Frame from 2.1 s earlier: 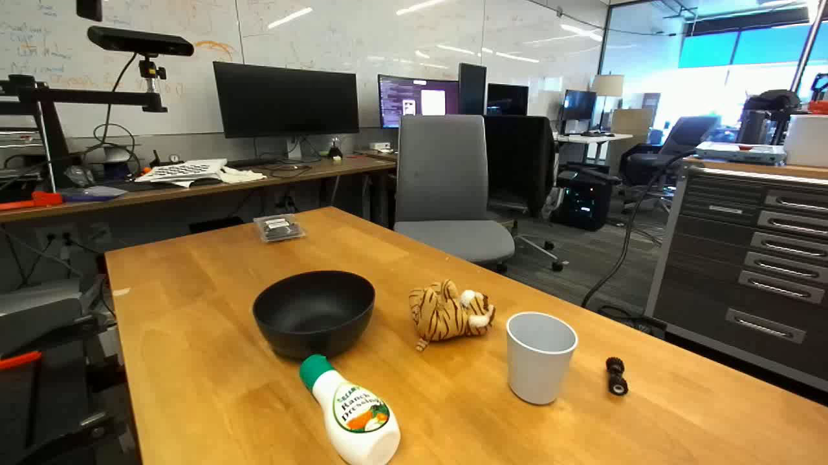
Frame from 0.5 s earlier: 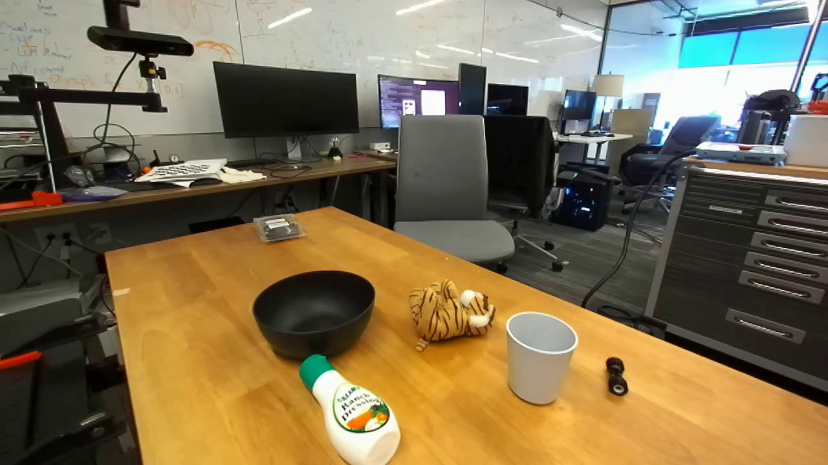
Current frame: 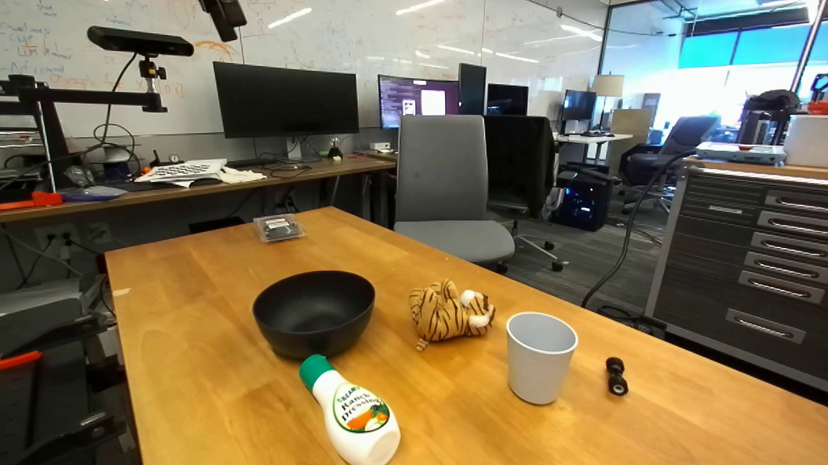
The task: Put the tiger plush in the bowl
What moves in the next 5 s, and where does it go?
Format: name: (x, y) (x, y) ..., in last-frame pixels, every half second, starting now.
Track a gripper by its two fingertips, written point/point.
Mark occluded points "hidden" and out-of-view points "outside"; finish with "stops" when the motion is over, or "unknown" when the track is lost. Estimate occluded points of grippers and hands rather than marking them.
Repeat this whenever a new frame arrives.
gripper: (240, 23)/(232, 39) (315, 32)/(312, 51) (372, 72)/(370, 82) (416, 119)/(415, 124) (424, 173)/(422, 172) (426, 223)/(424, 217) (432, 266)/(424, 257) (424, 288)/(413, 276) (431, 302)/(419, 289) (437, 311)/(424, 297) (426, 320)/(420, 310)

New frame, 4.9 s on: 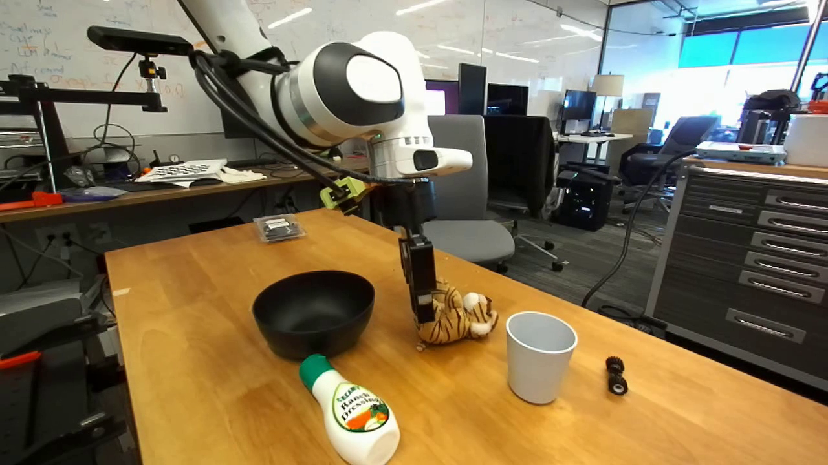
tiger plush: (453, 316) (454, 316) (459, 306) (461, 246) (426, 178) (364, 161) (326, 191) (298, 233) (296, 260) (302, 273) (309, 299)
gripper: (428, 321)/(420, 310) (424, 311)/(423, 310) (431, 300)/(430, 299) (449, 227)/(449, 226) (409, 151)/(408, 151) (338, 130)/(338, 130) (282, 163)/(282, 163) (263, 203)/(263, 203) (272, 232)/(272, 232) (279, 246)/(279, 246) (299, 249)/(296, 248)

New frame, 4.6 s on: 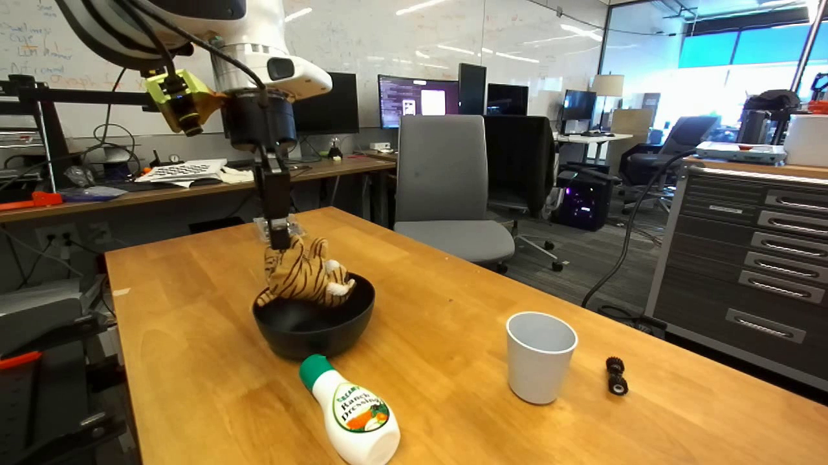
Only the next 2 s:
tiger plush: (303, 275) (310, 305) (313, 315) stops
gripper: (283, 248)/(282, 248) (303, 248)/(299, 246) (319, 214)/(310, 215) (305, 137)/(301, 143) (242, 61)/(246, 73)

